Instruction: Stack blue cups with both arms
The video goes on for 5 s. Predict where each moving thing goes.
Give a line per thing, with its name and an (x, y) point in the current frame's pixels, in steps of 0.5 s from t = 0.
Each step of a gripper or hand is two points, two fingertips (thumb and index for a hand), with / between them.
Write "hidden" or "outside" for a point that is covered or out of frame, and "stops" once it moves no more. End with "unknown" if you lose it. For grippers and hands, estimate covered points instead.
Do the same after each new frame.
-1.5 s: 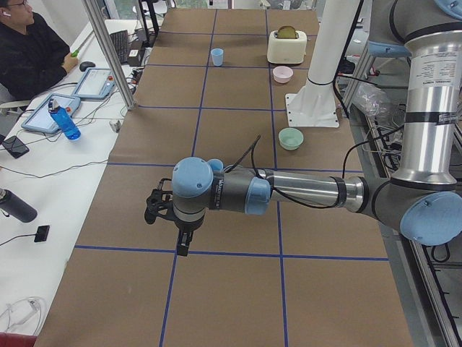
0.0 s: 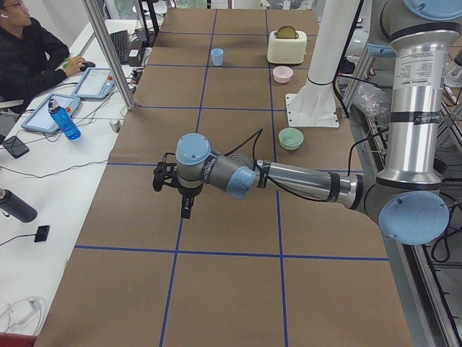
light blue cup: hidden hidden hidden (215, 170) (215, 170) (215, 169) (216, 155) (216, 130) (218, 105) (221, 99) (224, 95)
left gripper: (186, 218)/(187, 213) (193, 204)/(195, 200) (201, 190)/(203, 186) (207, 180)/(209, 175) (208, 178)/(210, 174) (208, 176)/(212, 173) (211, 162)/(213, 158) (214, 135)/(215, 131) (218, 110)/(218, 105) (222, 104)/(221, 99) (225, 100)/(224, 95)
right gripper: outside outside outside (206, 30)/(206, 27) (206, 30)/(206, 27) (206, 30)/(206, 27) (207, 33)/(207, 30) (209, 39)/(209, 36) (211, 45)/(212, 42) (214, 50)/(214, 47) (215, 52)/(215, 49)
hand on the left: (78, 59)/(85, 63) (80, 59)/(89, 63) (82, 60)/(93, 63) stops
hand on the right: (75, 60)/(83, 59) outside outside outside outside (100, 52)/(105, 46) (100, 52)/(106, 47) (101, 53)/(106, 47) (102, 52)/(108, 47) (110, 44)/(118, 40) (115, 39)/(122, 36)

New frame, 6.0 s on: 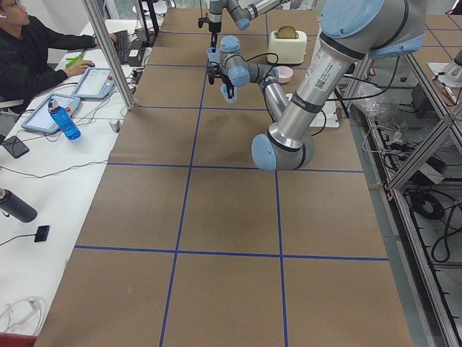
light blue cup: (229, 93) (230, 99) (232, 100) (235, 102) (236, 103) (236, 103) hidden hidden hidden hidden hidden
light blue cup: (214, 56) (204, 48) (200, 46) (198, 43) (199, 45) hidden hidden (227, 82) (230, 85) (232, 87) (233, 88)
left gripper: (231, 98)/(230, 93) (232, 102)/(231, 97) (234, 104)/(233, 99) (236, 106)/(235, 101) (233, 106)/(233, 101) (216, 113)/(217, 109) (202, 123)/(204, 120) (194, 133)/(196, 130) stops
right gripper: (213, 52)/(214, 49) (204, 43)/(204, 41) (200, 41)/(201, 38) (198, 38)/(199, 35) (199, 40)/(200, 37) (209, 52)/(210, 49) (220, 65)/(220, 62) (229, 77)/(228, 74) (231, 80)/(230, 77) (233, 83)/(233, 80) (234, 84)/(234, 81)

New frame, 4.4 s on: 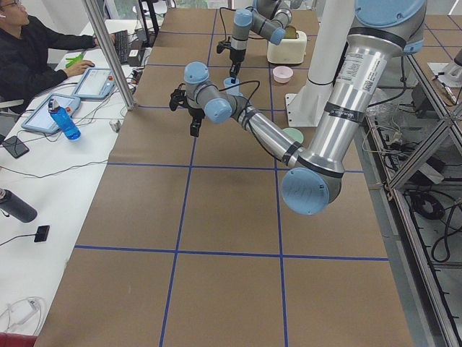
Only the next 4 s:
light blue cup: (232, 87) (233, 88) (234, 90) (235, 94) (236, 98) stops
left gripper: (193, 136)/(196, 133) (193, 136)/(196, 133) (192, 138)/(194, 135) (187, 143)/(190, 141) (183, 148)/(186, 147) (172, 169)/(176, 168) (158, 199)/(163, 199) (149, 218)/(154, 220) (146, 225)/(152, 227)
right gripper: (233, 82)/(232, 80) (234, 83)/(234, 80) (231, 79)/(231, 76) (220, 67)/(220, 64) (209, 54)/(210, 51) (204, 39)/(205, 36) (203, 22)/(204, 20) (203, 13)/(204, 11) (203, 13)/(204, 11)

